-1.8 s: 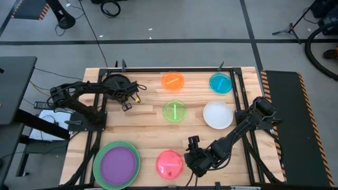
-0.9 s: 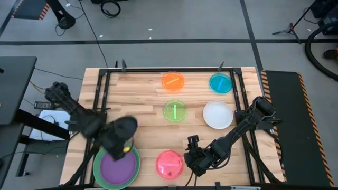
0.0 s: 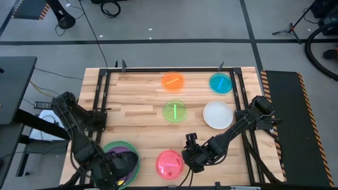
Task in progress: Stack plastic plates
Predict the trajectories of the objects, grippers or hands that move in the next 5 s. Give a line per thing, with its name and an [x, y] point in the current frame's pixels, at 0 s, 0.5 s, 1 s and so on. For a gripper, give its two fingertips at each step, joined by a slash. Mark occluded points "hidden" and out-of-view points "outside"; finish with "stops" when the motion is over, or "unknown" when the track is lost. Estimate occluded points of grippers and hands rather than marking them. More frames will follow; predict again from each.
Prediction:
white plate: [218, 115] [218, 115] [218, 115] [218, 115] [218, 115] [219, 113] [219, 112] [217, 110] [205, 117] [194, 126] [186, 131]
robot's left gripper: [118, 181]/[118, 181] [121, 179]/[121, 180] [118, 181]/[118, 182] [120, 178]/[121, 180] [121, 180]/[121, 184] [132, 183]/[131, 188] [132, 180]/[131, 185] [135, 149]/[136, 153] [146, 134]/[147, 138] [159, 133]/[159, 138] [172, 131]/[170, 142]
robot's right gripper: [187, 157]/[185, 148] [187, 158]/[185, 148] [186, 151]/[183, 142] [209, 131]/[212, 123] [213, 131]/[216, 124] [213, 126]/[215, 120] [210, 123]/[212, 119] [210, 121]/[210, 120] [208, 130]/[208, 130] [201, 147]/[201, 147] [196, 145]/[196, 145]

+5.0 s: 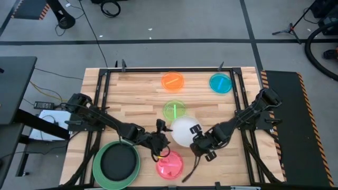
white plate: [186, 131] [180, 136] [178, 138] [176, 136] [174, 134] [161, 166] [142, 186] [135, 189] [132, 181] [128, 171] [124, 161]
robot's left gripper: [172, 131]/[170, 142] [173, 135]/[170, 145] [171, 138]/[171, 140] [169, 136]/[169, 138] [166, 137]/[166, 139] [154, 170]/[154, 172] outside outside outside [110, 181]/[110, 184] [116, 169]/[115, 172]
robot's right gripper: [196, 145]/[196, 145] [191, 149]/[191, 149] [190, 149]/[190, 149] [187, 149]/[186, 144] [185, 151]/[184, 144] [192, 158]/[190, 150] [194, 159]/[192, 151] [191, 156]/[190, 148] [184, 165]/[183, 157] [183, 170]/[183, 161] [171, 144]/[172, 136]

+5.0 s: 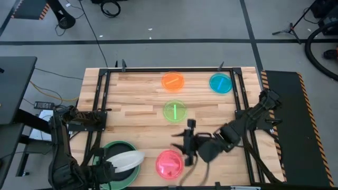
white plate: [124, 161] [125, 167] [120, 169] [116, 166] [115, 160] [114, 157] stops
robot's left gripper: [116, 169]/[115, 172] [115, 172]/[114, 175] [112, 178]/[112, 180] [106, 165]/[106, 167] [110, 167]/[109, 170] [106, 164]/[105, 174] [115, 166]/[113, 178] [115, 170]/[114, 182] [133, 152]/[133, 163] [139, 148]/[141, 159] [135, 154]/[136, 166]
robot's right gripper: [171, 144]/[172, 136] [166, 133]/[167, 125] [167, 130]/[168, 120] [169, 127]/[170, 117] [171, 140]/[170, 132] [171, 144]/[170, 135] [167, 161]/[165, 153] [171, 174]/[168, 165] [184, 182]/[182, 173] [182, 181]/[179, 173] [183, 170]/[179, 164]

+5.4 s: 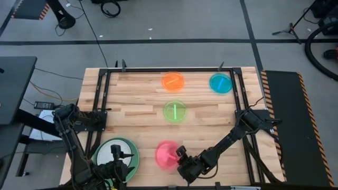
translucent pink plate: [168, 155] [173, 139] [178, 124] [180, 111] [175, 111] [175, 110] [175, 110] [174, 110] [174, 100] [173, 89] [174, 83]
robot's left gripper: [134, 155]/[134, 167] [134, 157]/[134, 169] [132, 160]/[132, 172] [132, 159]/[132, 171] [130, 160]/[130, 172] [130, 163]/[130, 175] [130, 164]/[129, 176] [130, 175]/[127, 188] [139, 171]/[138, 183] [146, 164]/[145, 176] [153, 145]/[153, 156]
robot's right gripper: [179, 163]/[178, 161] [174, 147]/[174, 147] [174, 124]/[174, 124] [181, 123]/[181, 122] [176, 123]/[176, 121] [174, 124]/[175, 120] [175, 123]/[175, 119] [176, 123]/[176, 120] [176, 115]/[176, 115] [176, 99]/[176, 99] [177, 92]/[177, 91]

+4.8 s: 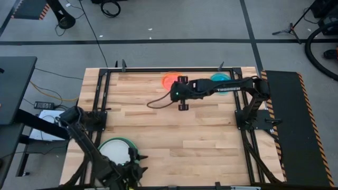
robot's left gripper: [148, 157]/[148, 167] [155, 133]/[155, 143] [165, 121]/[165, 129] [164, 108]/[164, 116] [152, 104]/[152, 112] [134, 98]/[135, 105] [133, 99]/[134, 106] [133, 100]/[134, 106] [132, 106]/[132, 113] [131, 110]/[131, 117] [132, 105]/[133, 112]
robot's right gripper: [177, 94]/[177, 94] [177, 91]/[177, 90] [178, 93]/[178, 93] [180, 91]/[180, 91] [180, 89]/[180, 88] [177, 84]/[178, 84] [173, 89]/[173, 89] [175, 89]/[175, 87] [183, 89]/[183, 83] [208, 87]/[211, 82] [215, 91]/[219, 87]

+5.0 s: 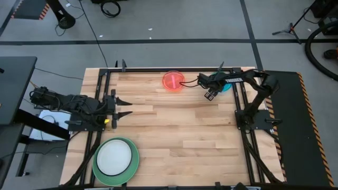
translucent teal plate: [220, 82] [217, 80] [197, 77] [174, 76] [172, 79] stops
robot's left gripper: [132, 105]/[133, 112] [132, 105]/[133, 112] [132, 105]/[133, 112] [132, 105]/[133, 112] [135, 101]/[136, 108] [141, 97]/[143, 104] [141, 95]/[143, 102] [141, 95]/[143, 102] [142, 92]/[145, 98] [157, 87]/[159, 93] [171, 89]/[172, 94]
robot's right gripper: [216, 91]/[219, 87] [216, 91]/[216, 91] [197, 87]/[197, 87] [182, 83]/[182, 83] [178, 88]/[178, 88] [178, 87]/[178, 85] [173, 89]/[173, 82] [178, 93]/[178, 85] [176, 102]/[175, 94] [187, 105]/[188, 97] [190, 120]/[191, 112]

